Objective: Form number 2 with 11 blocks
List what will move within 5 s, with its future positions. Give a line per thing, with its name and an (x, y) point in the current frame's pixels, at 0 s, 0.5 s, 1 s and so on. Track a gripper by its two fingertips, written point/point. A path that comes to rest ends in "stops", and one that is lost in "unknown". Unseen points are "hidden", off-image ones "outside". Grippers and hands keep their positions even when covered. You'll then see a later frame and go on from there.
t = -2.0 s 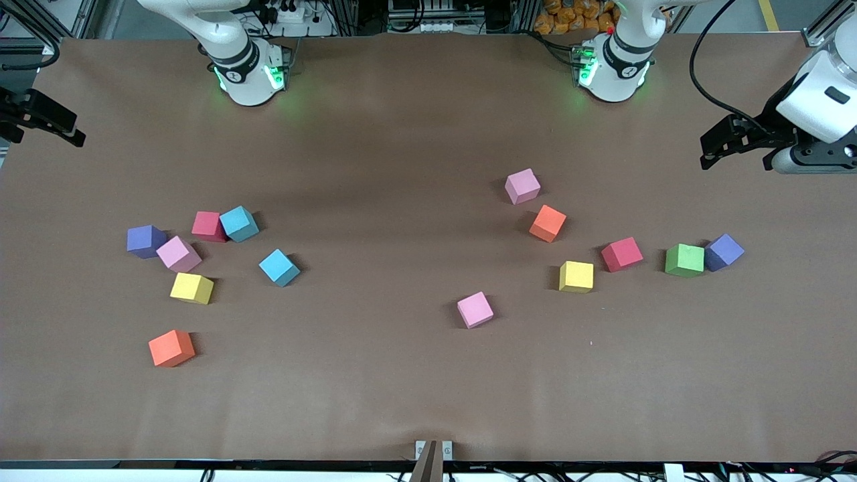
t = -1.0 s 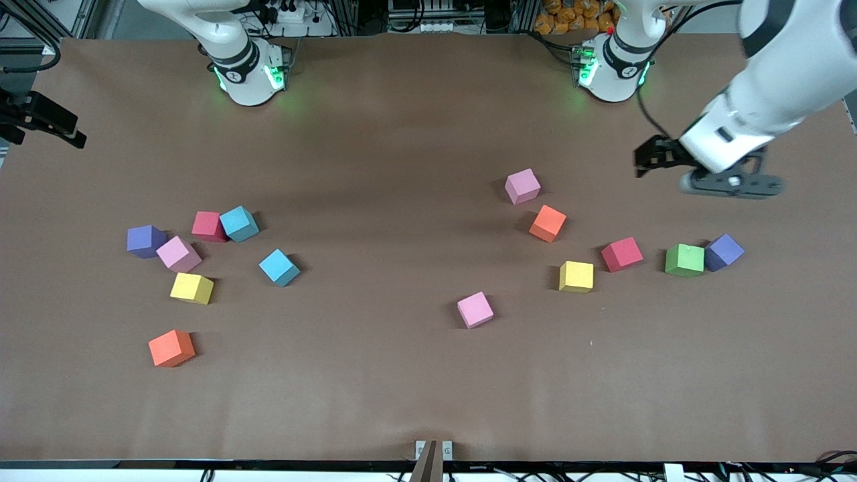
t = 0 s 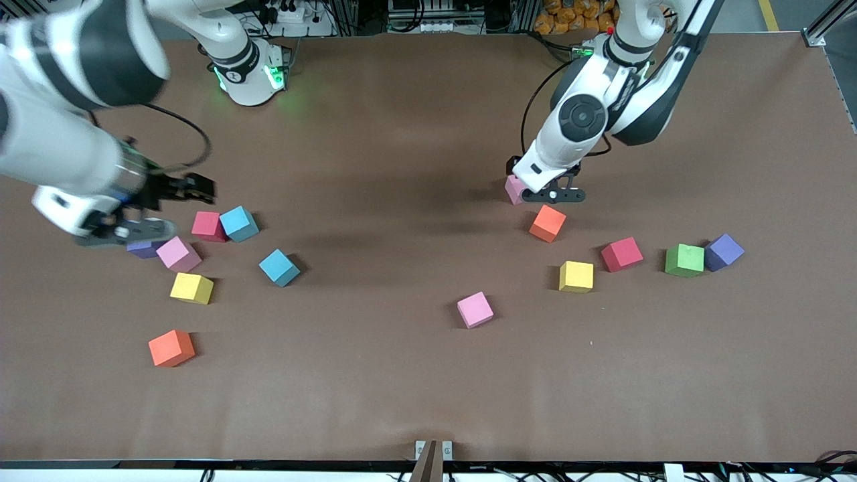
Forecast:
pink cube: (522, 186) (522, 186) (522, 186) hidden hidden hidden hidden (447, 153) (433, 148) (415, 138) (409, 138)
light blue cube: (279, 268) (279, 268) (279, 268) (279, 268) (279, 268) (280, 268) (281, 268) (284, 271) (289, 273) (299, 266) (304, 260)
robot's left gripper: (517, 176)/(554, 176) (509, 181)/(543, 171) (508, 185)/(540, 173) (505, 189)/(537, 178) (511, 190)/(532, 182) (498, 185)/(521, 179) (469, 180)/(492, 177) (437, 161)/(460, 161) (418, 145)/(440, 147) (404, 132)/(425, 134) (398, 132)/(419, 132)
robot's right gripper: (162, 206)/(211, 200) (213, 236)/(257, 225) (257, 253)/(295, 235) (258, 262)/(291, 244) (259, 280)/(288, 256) (261, 281)/(290, 258) (266, 277)/(291, 257) (273, 276)/(288, 261) (280, 282)/(294, 264) (290, 275)/(303, 255) (292, 269)/(304, 249)

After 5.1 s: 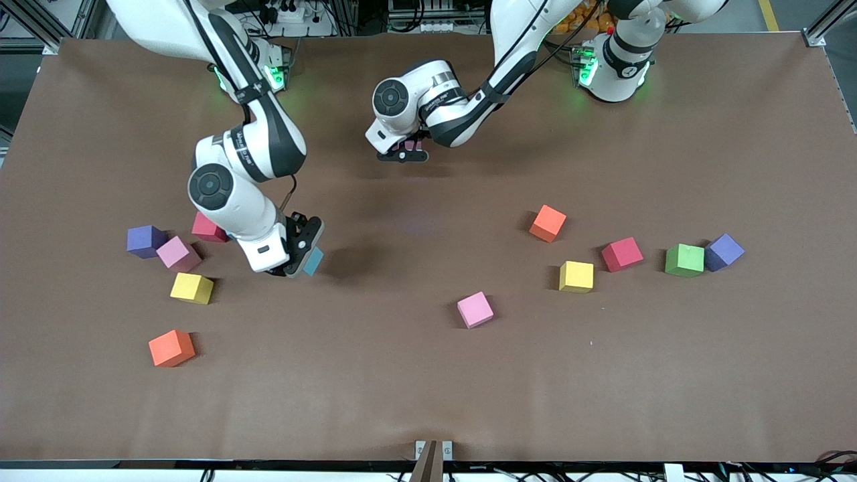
light blue cube: (305, 258) (315, 246) (312, 241) (312, 241) (312, 241) (316, 234) (333, 217) (348, 196) (365, 171) (370, 158) (370, 153)
robot's left gripper: (399, 136)/(419, 136) (396, 138)/(416, 138) (389, 140)/(409, 140) (385, 141)/(408, 141) (375, 140)/(407, 140) (393, 137)/(426, 137) (455, 164)/(493, 156) (540, 214)/(580, 204) (566, 239)/(606, 232) stops
robot's right gripper: (295, 267)/(307, 247) (306, 253)/(316, 232) (302, 250)/(312, 229) (301, 250)/(312, 229) (301, 250)/(311, 229) (303, 244)/(312, 223) (325, 228)/(331, 206) (342, 206)/(345, 185) (359, 180)/(361, 162) (367, 164)/(369, 146) (366, 162)/(368, 145)

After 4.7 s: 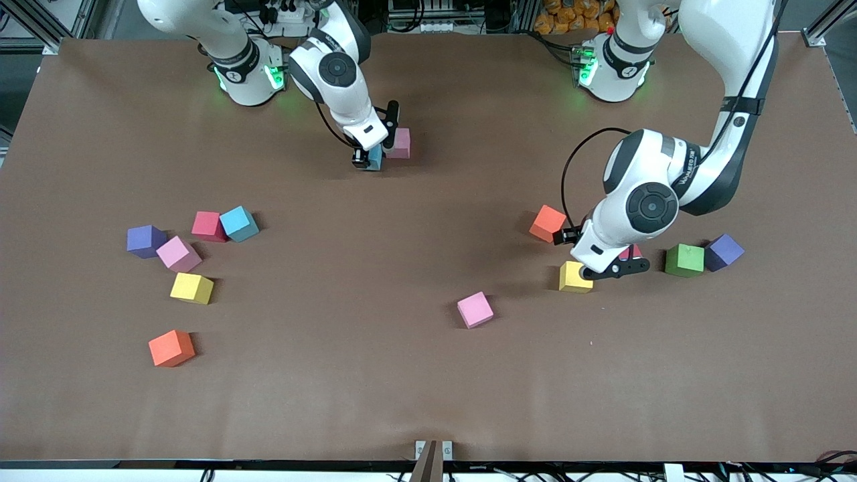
robot's left gripper: (563, 240)/(602, 233) (560, 239)/(599, 232) (557, 238)/(594, 232) (556, 237)/(593, 231) (553, 234)/(590, 227) (554, 232)/(591, 225) (554, 231)/(591, 225) (558, 232)/(595, 227) (559, 232)/(596, 227) (558, 227)/(595, 233) (547, 220)/(583, 231)
robot's right gripper: (366, 164)/(369, 146) (366, 161)/(368, 143) (369, 156)/(372, 138) (370, 156)/(373, 139) (373, 152)/(375, 134) (371, 151)/(374, 134) (372, 152)/(375, 135) (373, 153)/(376, 135) (372, 155)/(378, 127) (371, 148)/(376, 120) (346, 154)/(357, 123)

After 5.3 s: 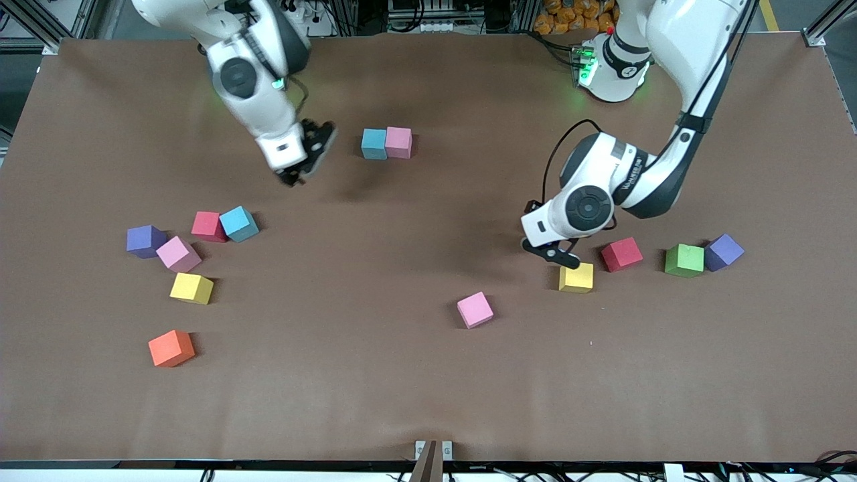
orange cube: hidden hidden hidden hidden hidden (534, 212) (506, 192) (474, 163) (458, 148) (449, 144) (444, 142)
yellow cube: (191, 288) (191, 288) (191, 288) (191, 288) (191, 288) (191, 288) (191, 288) (195, 289) (206, 289) (231, 279) (265, 258)
robot's left gripper: (536, 214)/(570, 228) (534, 215)/(567, 230) (531, 215)/(563, 230) (529, 216)/(561, 231) (537, 218)/(560, 229) (535, 223)/(558, 224) (490, 195)/(510, 185) (464, 166)/(480, 152) (452, 156)/(460, 138) (443, 154)/(447, 135) (440, 155)/(442, 135)
robot's right gripper: (297, 184)/(315, 154) (200, 226)/(230, 200) (169, 240)/(204, 228) (158, 263)/(193, 258) (167, 280)/(201, 280) (168, 287)/(199, 291) (173, 285)/(204, 289) (185, 286)/(204, 289) (198, 288)/(216, 289) (219, 282)/(239, 279) (256, 259)/(275, 251)

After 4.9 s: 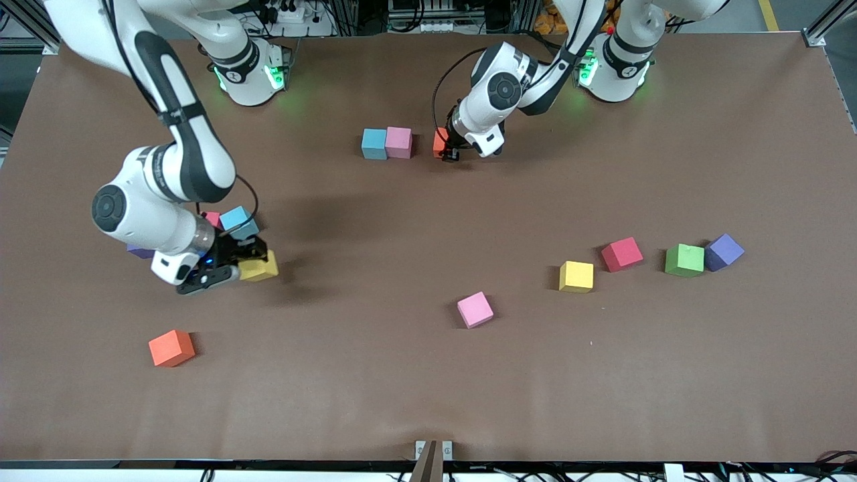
orange cube: (446, 142) (440, 142) (437, 145) (431, 145) (428, 143) (426, 143) (424, 143) (422, 144) stops
yellow cube: (257, 264) (286, 244) (303, 236) (304, 225) (297, 215) (295, 213) (295, 212) (295, 212) (295, 211) (298, 209) (328, 205)
robot's left gripper: (442, 155)/(443, 135) (436, 153)/(437, 133) (433, 157)/(432, 137) (427, 156)/(427, 136) (425, 155)/(425, 136) (421, 154)/(421, 135) (418, 155)/(418, 136) (419, 157)/(419, 137) (416, 156)/(416, 135) (417, 161)/(418, 131) (425, 179)/(430, 148)
robot's right gripper: (246, 266)/(265, 259) (275, 246)/(293, 236) (294, 236)/(313, 227) (292, 226)/(311, 216) (284, 216)/(303, 205) (281, 212)/(301, 201) (282, 212)/(301, 201) (282, 211)/(301, 201) (282, 211)/(302, 200) (283, 209)/(303, 200) (313, 203)/(334, 197)

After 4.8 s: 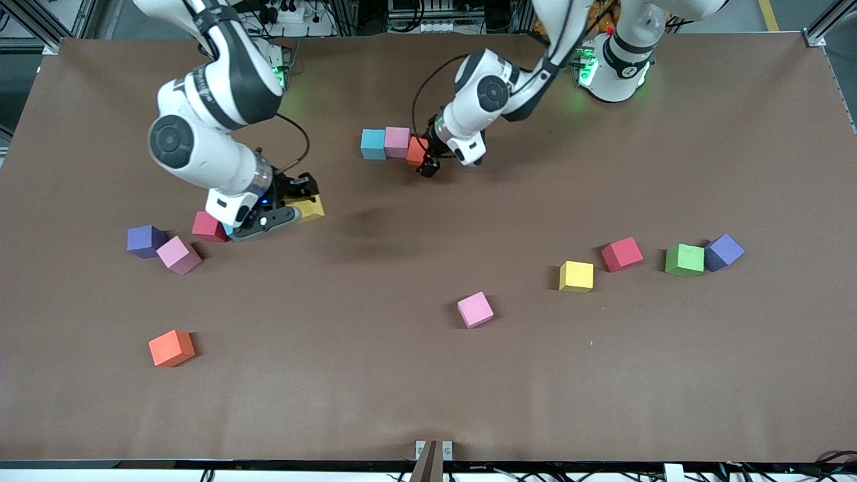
yellow cube: (305, 208) (355, 203) (369, 202) (374, 202) (376, 202) (388, 199) (407, 189) (413, 183) (415, 179) stops
robot's left gripper: (419, 171)/(423, 141) (423, 176)/(430, 145) (448, 181)/(462, 151) (504, 204)/(527, 178) (548, 229)/(579, 211) (585, 243)/(622, 234) (595, 244)/(633, 238) stops
robot's right gripper: (294, 206)/(315, 199) (343, 201)/(365, 196) (363, 199)/(384, 195) (362, 200)/(382, 197) (363, 200)/(384, 198) (376, 199)/(396, 197) (400, 185)/(419, 184) (403, 180)/(422, 179) (406, 176)/(425, 175) (408, 173)/(426, 172) (410, 169)/(429, 168)

